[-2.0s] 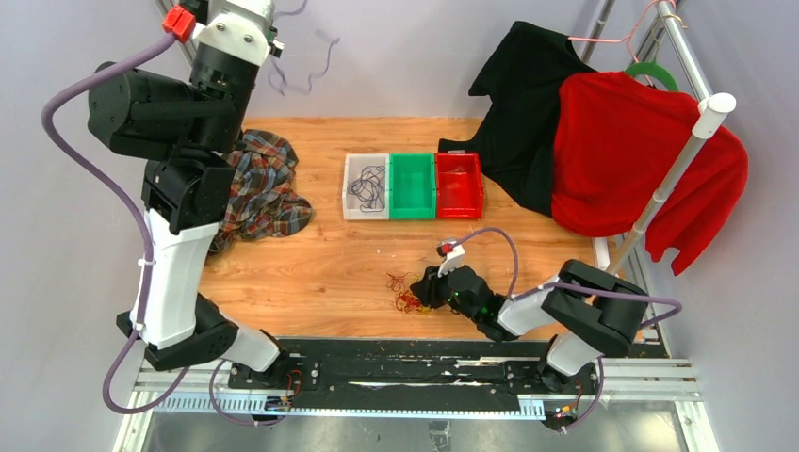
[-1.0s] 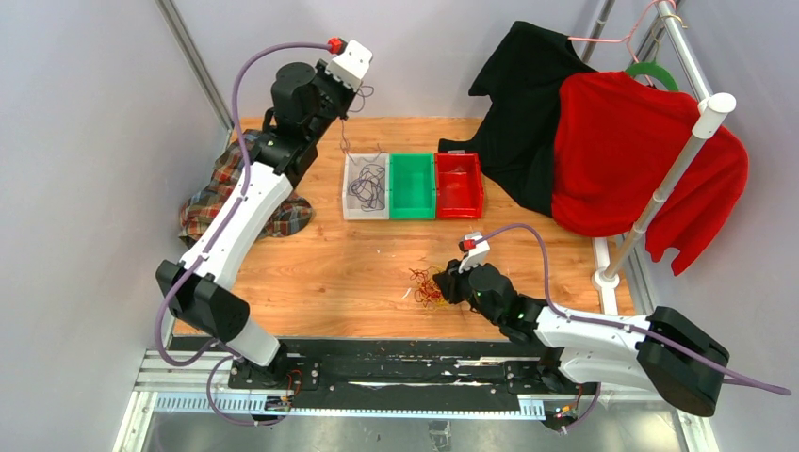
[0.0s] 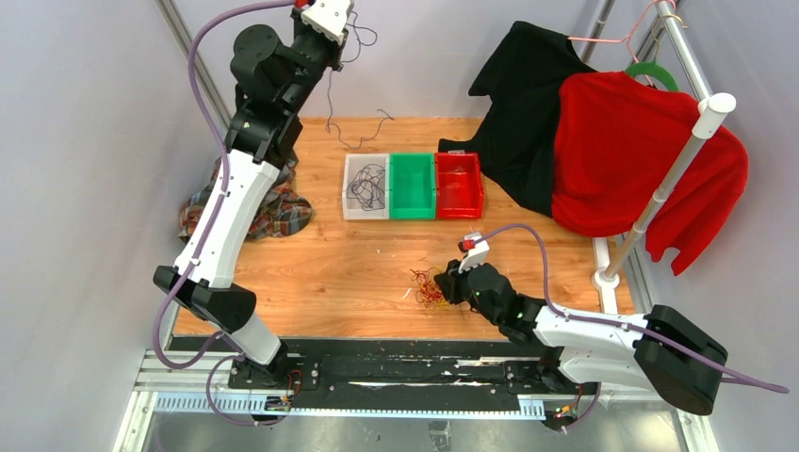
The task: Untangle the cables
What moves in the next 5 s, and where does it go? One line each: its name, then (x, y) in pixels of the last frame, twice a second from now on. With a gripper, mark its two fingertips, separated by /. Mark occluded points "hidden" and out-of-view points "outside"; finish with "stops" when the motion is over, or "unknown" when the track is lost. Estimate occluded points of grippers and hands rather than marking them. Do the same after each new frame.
purple cable: (351, 90) (367, 108) (370, 136) (370, 140) (363, 95) (368, 126) (363, 117) (368, 116) (358, 100) (366, 141) (346, 112)
robot's left gripper: (346, 9)/(346, 9) (357, 36)/(357, 36) (362, 79)/(362, 79) (357, 72)/(357, 72) outside (355, 57)/(355, 57) (349, 39)/(349, 39) (352, 59)/(352, 59) (342, 19)/(342, 19) (347, 59)/(347, 59) (329, 17)/(329, 17)

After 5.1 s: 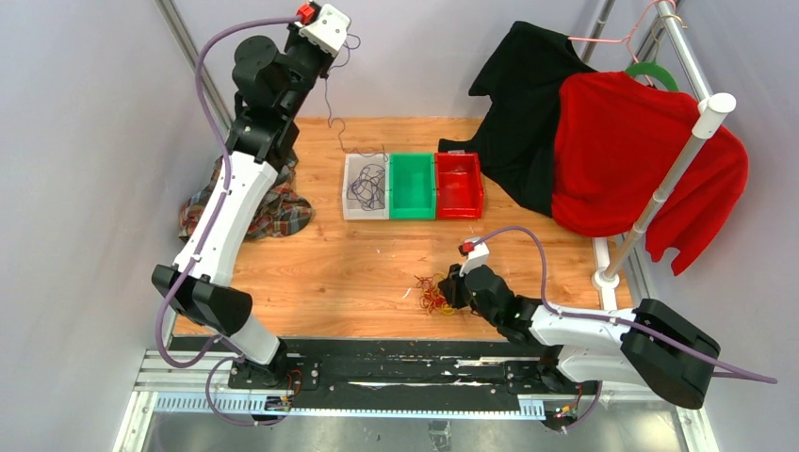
purple cable: (343, 109) (354, 156) (362, 167) (366, 176) (367, 187) (367, 187) (367, 187) hidden hidden (367, 187) (367, 187)
yellow cable: (439, 293) (439, 293) (439, 293) (439, 293) (440, 291) (436, 284) (422, 276) (415, 272) (411, 270) (403, 258) (407, 263)
yellow cable: (441, 296) (441, 296) (441, 296) (441, 296) (441, 294) (436, 287) (422, 278) (415, 275) (411, 273) (403, 259) (407, 263)
red cable: (432, 296) (432, 296) (432, 296) (432, 296) (433, 294) (429, 287) (415, 280) (408, 277) (405, 274) (397, 267) (403, 272)
robot's left gripper: (330, 21)/(330, 21) (338, 63)/(338, 63) (370, 110)/(370, 110) (374, 133)/(374, 133) (369, 167)/(369, 167) (362, 162)/(379, 190) (413, 218)/(413, 246) (420, 244)/(418, 260) (418, 242)/(418, 242) (407, 238)/(407, 238) (404, 238)/(404, 238)
robot's right gripper: (440, 283)/(443, 281) (440, 283)/(443, 282) (441, 283)/(444, 282) (440, 284)/(444, 283) (440, 280)/(444, 279) (443, 275)/(447, 274) (422, 264)/(425, 263) (411, 263)/(414, 261) (410, 261)/(413, 259) (426, 246)/(440, 240) (411, 246)/(427, 238)

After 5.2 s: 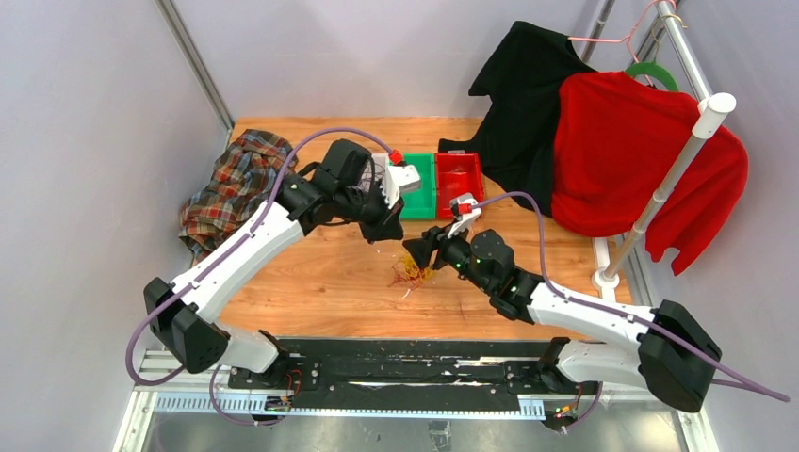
yellow cable: (409, 266) (396, 250) (402, 245) (402, 247) (398, 272) (398, 268) (400, 268) (401, 274) (401, 265) (384, 254) (369, 255)
yellow cable: (409, 267) (396, 254) (405, 257) (407, 259) (407, 279) (402, 269) (401, 269) (401, 276) (402, 267) (387, 257) (371, 258)
red cable: (407, 275) (390, 262) (399, 266) (401, 269) (406, 290) (405, 281) (405, 278) (403, 283) (406, 276) (392, 267) (374, 269)
robot's left gripper: (403, 236)/(403, 236) (408, 225)/(408, 225) (389, 150)/(389, 150) (381, 121)/(381, 121) (355, 210)/(355, 210) (348, 228)/(359, 258) (383, 239)/(389, 262) (400, 243)/(408, 262) (406, 258)/(406, 258) (367, 221)/(367, 221) (369, 235)/(369, 235)
robot's right gripper: (404, 241)/(420, 234) (387, 236)/(400, 231) (398, 243)/(408, 239) (414, 252)/(424, 249) (421, 265)/(434, 261) (411, 280)/(427, 274) (406, 271)/(412, 268) (409, 276)/(409, 276) (422, 282)/(423, 282) (450, 270)/(450, 270) (411, 263)/(424, 256)

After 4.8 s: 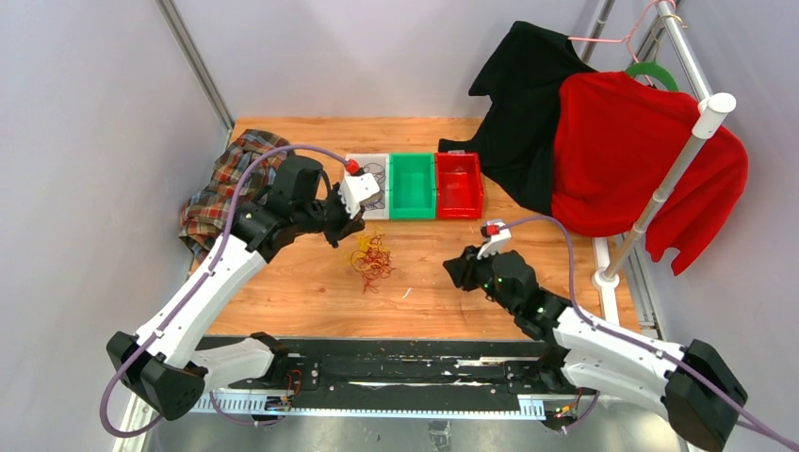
yellow cable: (366, 251) (372, 260) (372, 256) (387, 243) (400, 231) (354, 159) (228, 31) (314, 89) (407, 154) (432, 158) (457, 161)
yellow cable: (368, 255) (374, 262) (372, 257) (393, 249) (430, 253) (447, 251) (472, 272) (460, 277) (437, 283) stops
red cable: (373, 265) (375, 276) (364, 269) (385, 263) (426, 264) (442, 256) (471, 279) (454, 285) (424, 292) stops
robot's left gripper: (365, 227)/(365, 227) (376, 239)/(376, 239) (383, 238)/(383, 238) (375, 218)/(375, 218) (328, 176)/(328, 176) (268, 97)/(268, 97) (176, 14)/(176, 14) (287, 82)/(287, 82) (395, 136)/(395, 136) (444, 114)/(444, 114) (460, 114)/(460, 114)
robot's right gripper: (444, 263)/(451, 261) (385, 264)/(399, 253) (372, 262)/(381, 255) (408, 254)/(409, 253) (462, 263)/(462, 263) (500, 278)/(500, 278) (520, 284)/(520, 284) (470, 277)/(471, 277) (454, 270)/(475, 264) (485, 243)/(506, 245) (485, 248)/(506, 249)

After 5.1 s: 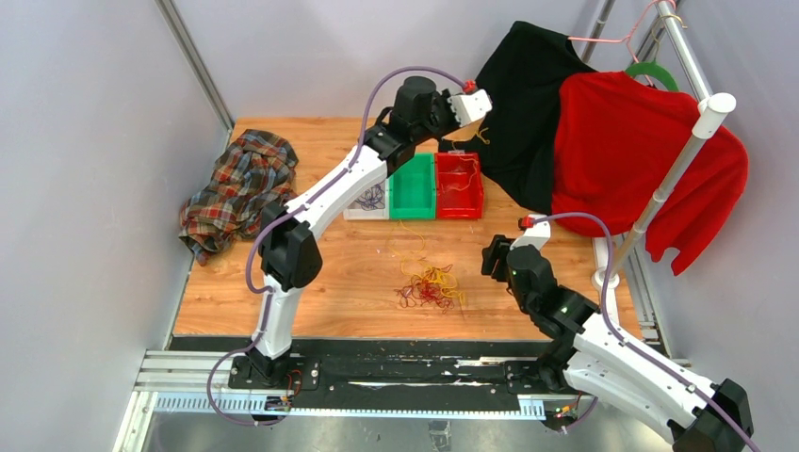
yellow cable: (463, 162) (460, 176) (458, 187) stops
yellow cable: (439, 281) (439, 281) (439, 281) (439, 281) (439, 281) (439, 281) (439, 281) (440, 282) (436, 276) (404, 216) (388, 192)
red cable: (424, 292) (424, 292) (424, 292) (424, 292) (424, 292) (424, 292) (424, 292) (424, 293) (424, 288) (398, 244) (394, 233)
robot's left gripper: (459, 111)/(459, 111) (446, 155)/(446, 155) (462, 161)/(462, 161) (462, 177)/(462, 178) (458, 160)/(466, 192) (409, 174)/(414, 209) (405, 234)/(392, 262) (408, 253)/(394, 272) (404, 252)/(404, 252) (396, 194)/(396, 194) (384, 193)/(384, 193)
robot's right gripper: (485, 249)/(506, 250) (492, 248)/(512, 251) (504, 247)/(523, 251) (512, 242)/(530, 248) (518, 234)/(535, 239) (506, 234)/(528, 239) (488, 236)/(508, 239) (482, 240)/(499, 243) (477, 244)/(486, 245) (442, 241)/(462, 236) (387, 235)/(407, 218)

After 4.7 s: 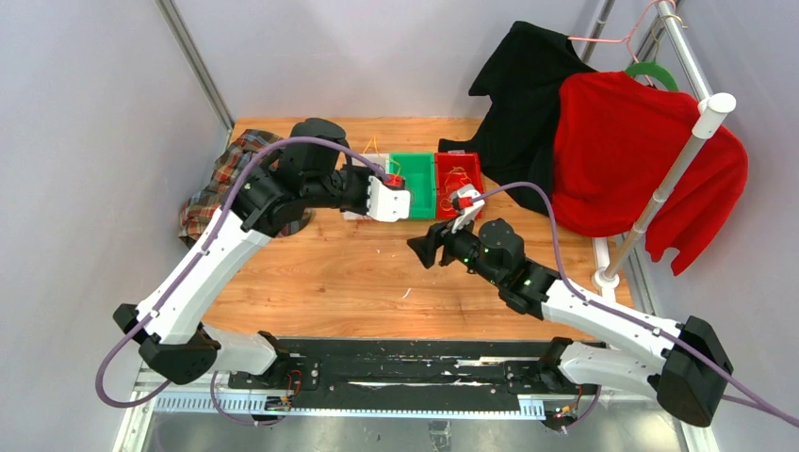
yellow cable: (377, 162) (399, 222) (382, 219) (386, 221) (365, 186) (200, 69) (287, 114) (367, 204) (376, 213) (382, 208) (408, 196)
red cable: (375, 206) (413, 259) (388, 246) (404, 244) (431, 242) (448, 263) (441, 291) (434, 303) stops
robot's left gripper: (388, 187)/(388, 187) (383, 200)/(383, 200) (380, 207)/(380, 207) (366, 186)/(366, 186) (352, 163)/(352, 163) (212, 16)/(212, 16) (313, 106)/(313, 106) (367, 181)/(367, 181) (382, 193)/(382, 193) (383, 182)/(383, 182) (383, 120)/(383, 120)
robot's right gripper: (409, 240)/(429, 228) (383, 238)/(400, 223) (380, 230)/(386, 226) (404, 259)/(412, 254) (436, 254)/(437, 254) (473, 276)/(473, 276) (431, 270)/(451, 259) (422, 242)/(443, 223) (369, 220)/(387, 195) (344, 246)/(353, 230) (401, 266)/(415, 253)

